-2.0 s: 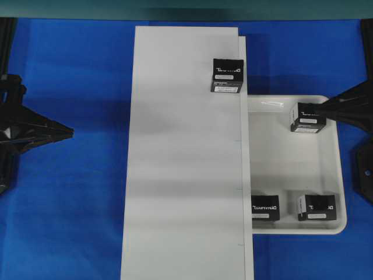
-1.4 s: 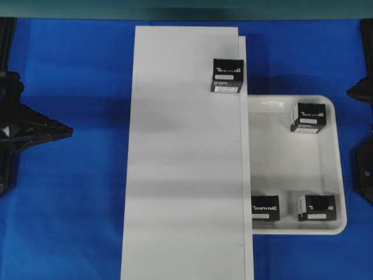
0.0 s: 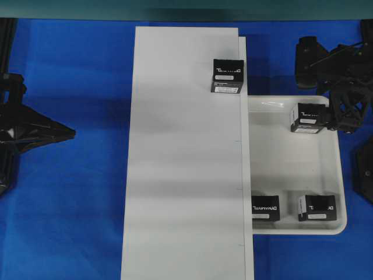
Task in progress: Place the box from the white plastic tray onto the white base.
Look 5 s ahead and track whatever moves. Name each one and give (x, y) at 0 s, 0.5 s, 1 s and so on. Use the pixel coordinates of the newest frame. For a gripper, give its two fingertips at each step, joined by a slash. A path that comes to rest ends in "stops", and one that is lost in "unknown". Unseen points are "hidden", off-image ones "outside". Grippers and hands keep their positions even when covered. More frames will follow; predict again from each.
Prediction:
black Dynamixel box: (308, 118) (308, 118) (308, 118) (309, 118) (310, 120) (314, 117) (322, 105) (308, 101) (278, 104) (248, 107) (230, 116)
robot's right gripper: (319, 128)/(318, 90) (313, 134)/(313, 97) (308, 136)/(307, 101) (307, 137)/(307, 103) (312, 137)/(311, 116) (315, 133)/(316, 112) (327, 119)/(329, 95) (331, 117)/(332, 92) (295, 114)/(296, 87) (252, 123)/(251, 97) (229, 131)/(227, 107)

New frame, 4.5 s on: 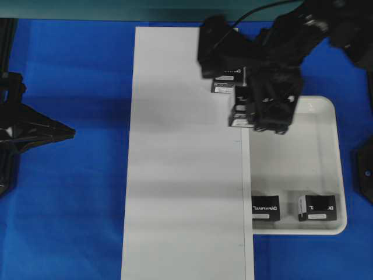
black Dynamixel box: (247, 107) (229, 116) (227, 120) (228, 122) stops
robot's left gripper: (69, 136)/(69, 136) (69, 137)/(69, 137) (69, 137)/(69, 138) (69, 139)/(69, 139) (69, 140)/(69, 140) (71, 142)/(71, 142) stops
robot's right gripper: (250, 124)/(249, 98) (228, 132)/(227, 107) (229, 136)/(228, 112) (228, 136)/(227, 113) (228, 140)/(227, 117) (228, 141)/(226, 117) (231, 150)/(229, 111) (228, 148)/(225, 108) (232, 139)/(230, 96) (247, 125)/(247, 74) (283, 134)/(282, 80)

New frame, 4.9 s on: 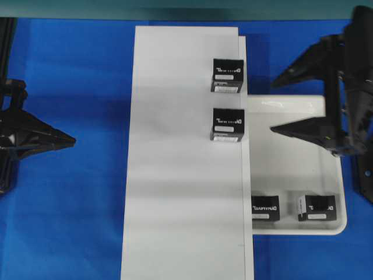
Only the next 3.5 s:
robot's left gripper: (71, 146)/(71, 146) (64, 140)/(64, 140) (55, 134)/(55, 134) (53, 133)/(53, 133) (53, 134)/(53, 134) (51, 140)/(51, 140) (50, 143)/(50, 143) (46, 141)/(46, 141)
robot's right gripper: (274, 134)/(274, 79) (324, 134)/(321, 77) (335, 143)/(332, 88) (339, 149)/(336, 96) (348, 148)/(347, 98) (350, 146)/(349, 95) (349, 145)/(348, 94) (352, 158)/(346, 106)

